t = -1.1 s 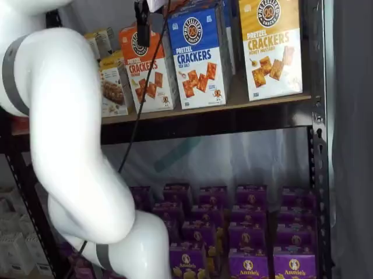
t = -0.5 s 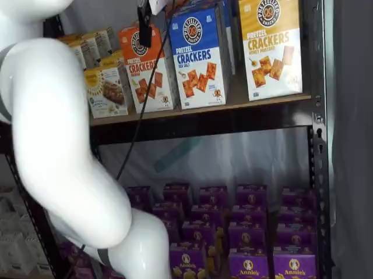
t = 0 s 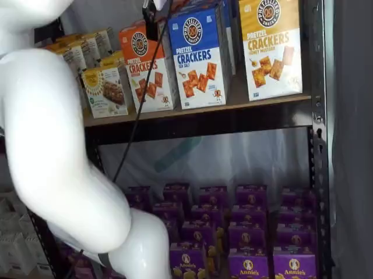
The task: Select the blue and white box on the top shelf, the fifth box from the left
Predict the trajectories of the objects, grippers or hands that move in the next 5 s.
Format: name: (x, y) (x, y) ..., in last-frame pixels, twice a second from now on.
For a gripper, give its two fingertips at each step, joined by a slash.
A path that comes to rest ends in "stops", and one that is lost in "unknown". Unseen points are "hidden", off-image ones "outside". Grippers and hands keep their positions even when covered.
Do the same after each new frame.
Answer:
black robot gripper: (152, 40)/(156, 35) (161, 30)/(164, 26) (168, 24)/(171, 20) (173, 26)/(175, 21) (175, 28)/(178, 23) (178, 30)/(181, 25) (181, 29)/(184, 24) (182, 27)/(185, 22) (182, 28)/(185, 24) (181, 32)/(184, 27) (182, 33)/(185, 29)

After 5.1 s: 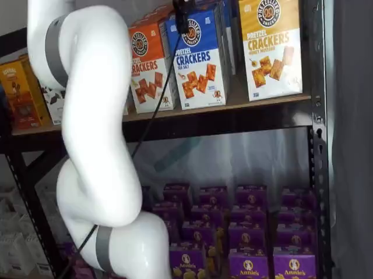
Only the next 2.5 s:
blue and white pretzel crackers box: (198, 58) (198, 58) (198, 59) (194, 61) (189, 64) (186, 66)
black robot gripper: (182, 34)/(185, 30) (182, 37)/(185, 33) (182, 38)/(185, 34) (179, 40)/(181, 35) (174, 42)/(177, 38) (171, 43)/(174, 39)

